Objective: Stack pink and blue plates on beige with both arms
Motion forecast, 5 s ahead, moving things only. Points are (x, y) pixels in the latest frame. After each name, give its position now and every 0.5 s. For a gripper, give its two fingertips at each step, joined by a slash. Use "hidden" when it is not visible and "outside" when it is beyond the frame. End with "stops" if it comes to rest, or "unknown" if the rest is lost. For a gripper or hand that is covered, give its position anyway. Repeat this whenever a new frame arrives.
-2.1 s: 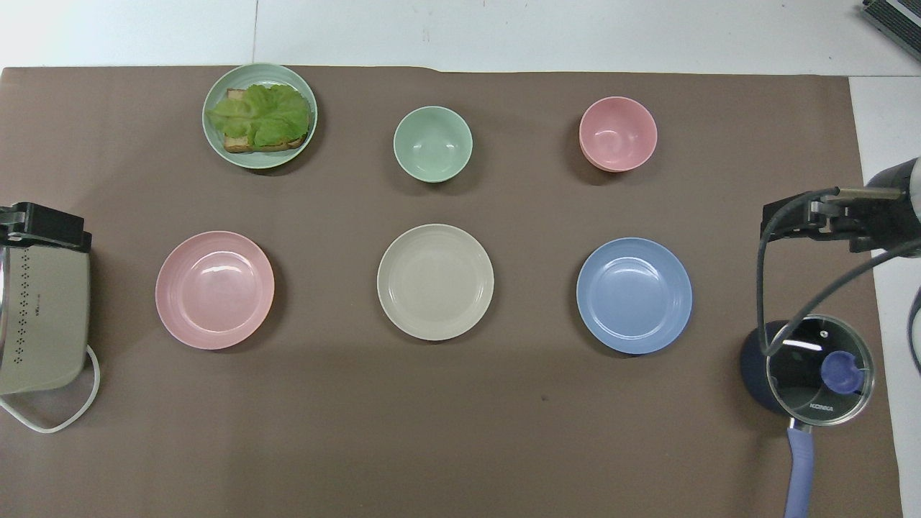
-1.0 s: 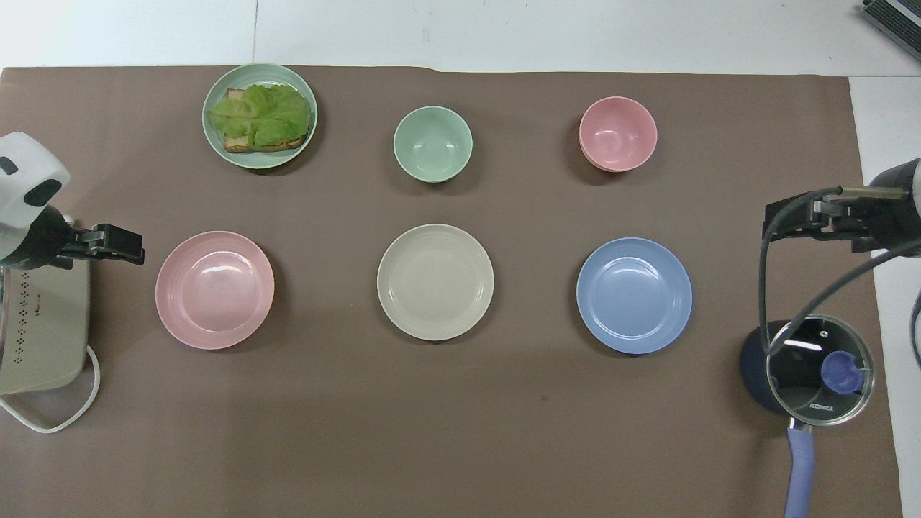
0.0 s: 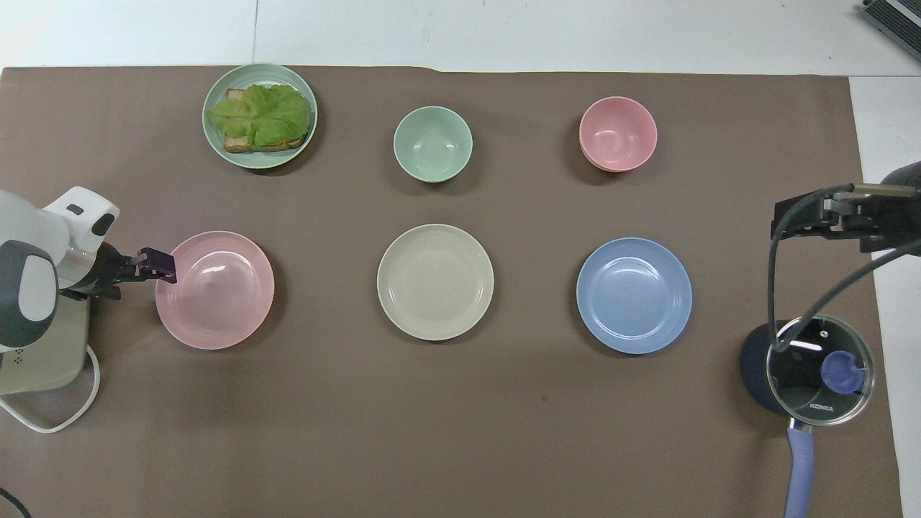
pink plate: (214, 289) (214, 289) (217, 286) (234, 291) (307, 283) (402, 289) (421, 280) (435, 279) stops
robot's left gripper: (170, 276)/(117, 291) (180, 297)/(135, 318) (163, 311)/(161, 312) (159, 315)/(157, 316) (242, 305)/(241, 306) (354, 312)/(352, 313) (368, 296)/(352, 304) (355, 282)/(304, 303) (210, 254)/(144, 264) (139, 263)/(59, 261) (114, 263)/(32, 264)
robot's right gripper: (863, 241)/(777, 231) (863, 241)/(777, 231) (863, 241)/(777, 231) (863, 241)/(777, 231) (863, 241)/(777, 231) (863, 242)/(776, 231) (863, 242)/(776, 231) (864, 242)/(778, 231) (851, 234)/(770, 224) (787, 243)/(723, 234) (735, 253)/(682, 247)

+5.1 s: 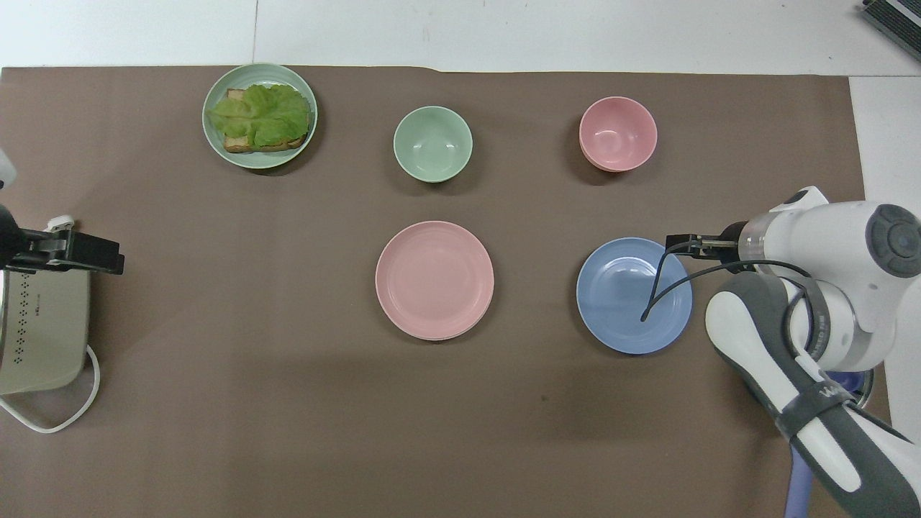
blue plate: (633, 295) (633, 295) (630, 293) (622, 281) (575, 263) (490, 262) (444, 263) (436, 269) (435, 273) (433, 278) (432, 281)
robot's right gripper: (725, 253)/(674, 247) (699, 269)/(656, 267) (687, 287)/(671, 287) (686, 281)/(683, 281) (647, 253)/(644, 253) (554, 270)/(551, 270) (509, 267)/(506, 266) (496, 273)/(494, 273) (498, 276)/(495, 276) (493, 282)/(489, 282) (508, 279)/(472, 276)

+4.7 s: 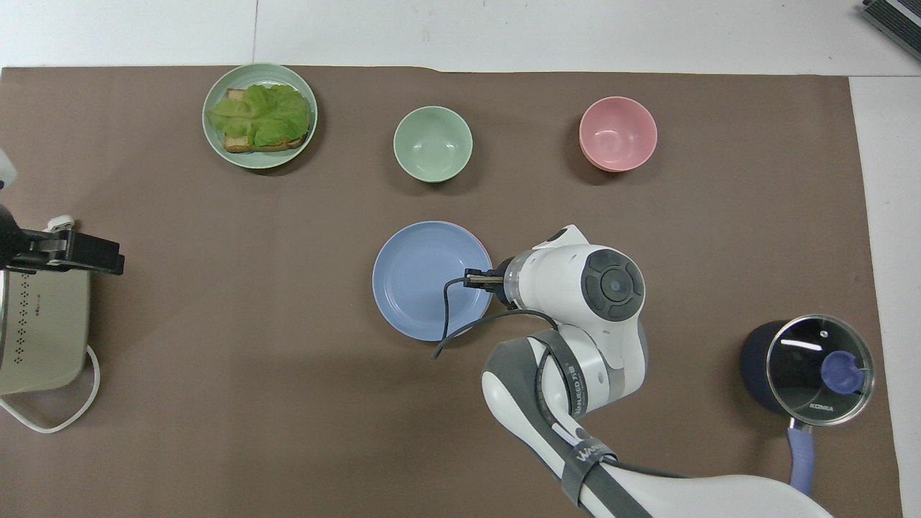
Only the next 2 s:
robot's right gripper: (497, 283)/(484, 281) (520, 271)/(471, 265) (660, 242)/(603, 229) (807, 235)/(732, 223) (872, 231)/(785, 222)

